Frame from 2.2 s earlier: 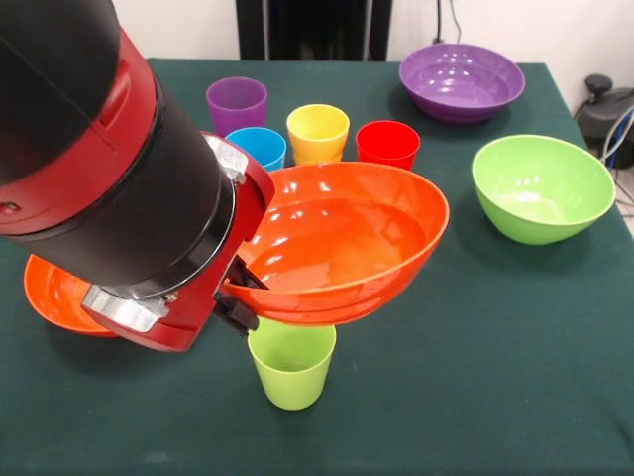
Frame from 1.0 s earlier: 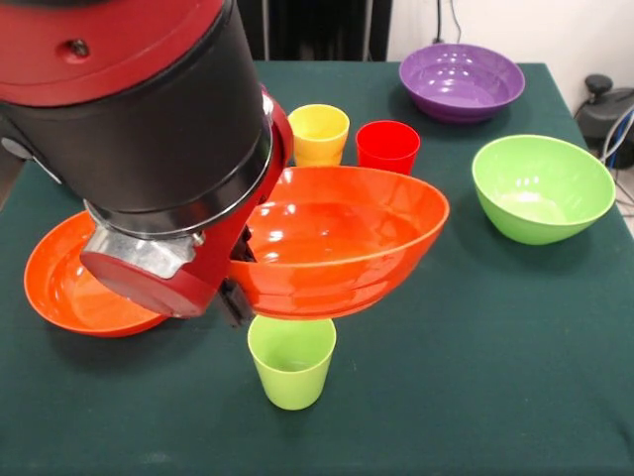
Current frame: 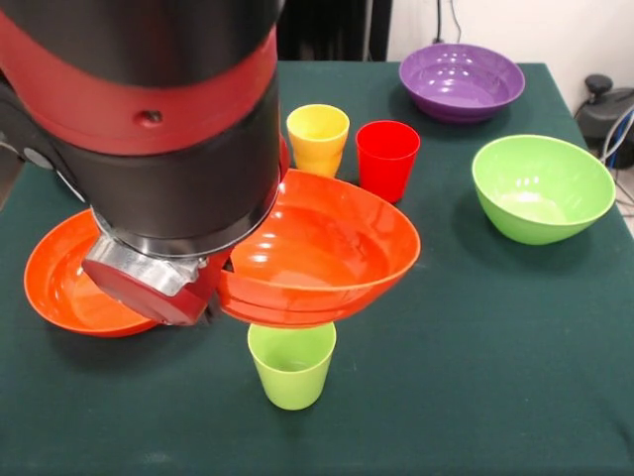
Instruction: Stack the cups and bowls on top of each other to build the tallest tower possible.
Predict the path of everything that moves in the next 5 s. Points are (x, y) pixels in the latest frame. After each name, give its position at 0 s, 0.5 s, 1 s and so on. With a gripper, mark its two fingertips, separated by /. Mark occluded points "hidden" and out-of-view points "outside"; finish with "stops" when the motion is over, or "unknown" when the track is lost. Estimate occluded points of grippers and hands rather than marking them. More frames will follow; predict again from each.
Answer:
orange bowl: (304, 247) (295, 203) (308, 148) (361, 127) (396, 118) (398, 140) (378, 194) (362, 239) (360, 244) (350, 246) (334, 249)
black robot gripper: (238, 279)/(223, 318) (232, 234)/(219, 268) (246, 188)/(233, 218) (295, 177)/(281, 205) (331, 178)/(315, 206) (336, 202)/(320, 231) (317, 247)/(303, 281) (300, 286)/(284, 323) (298, 291)/(282, 327) (288, 292)/(272, 327) (272, 294)/(256, 326)

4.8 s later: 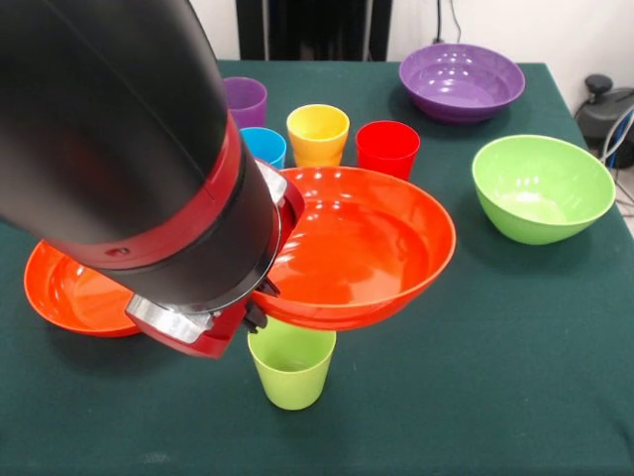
orange bowl: (341, 248) (323, 250) (303, 247) (301, 247) (327, 233) (343, 214) (344, 212) (355, 208) (376, 199) (399, 190) (406, 198)
black robot gripper: (279, 294)/(263, 327) (262, 295)/(246, 324) (243, 289)/(227, 317) (243, 288)/(228, 315) (270, 275)/(258, 301) (283, 257)/(271, 284) (285, 255)/(273, 282) (293, 252)/(281, 280) (312, 245)/(299, 275) (333, 236)/(320, 272) (338, 243)/(324, 282)

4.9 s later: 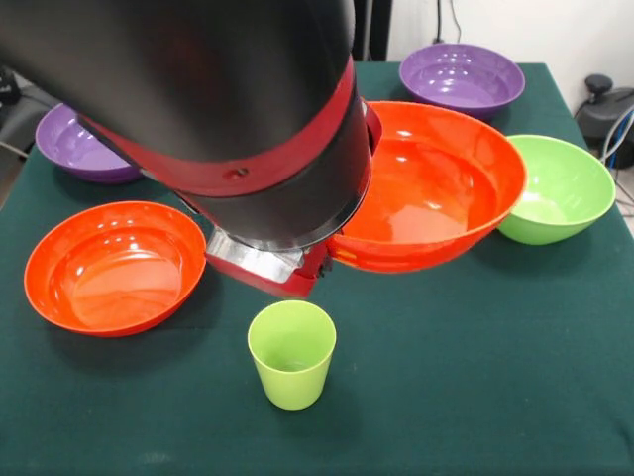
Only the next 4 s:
orange bowl: (410, 186) (390, 242) (378, 270) (349, 274) (330, 274) (332, 266) (332, 261) (328, 259) (323, 258)
black robot gripper: (343, 233)/(329, 272) (319, 282)/(304, 323) (305, 306)/(288, 349) (283, 311)/(268, 348) (271, 311)/(258, 343) (275, 303)/(263, 334) (276, 299)/(265, 330) stops

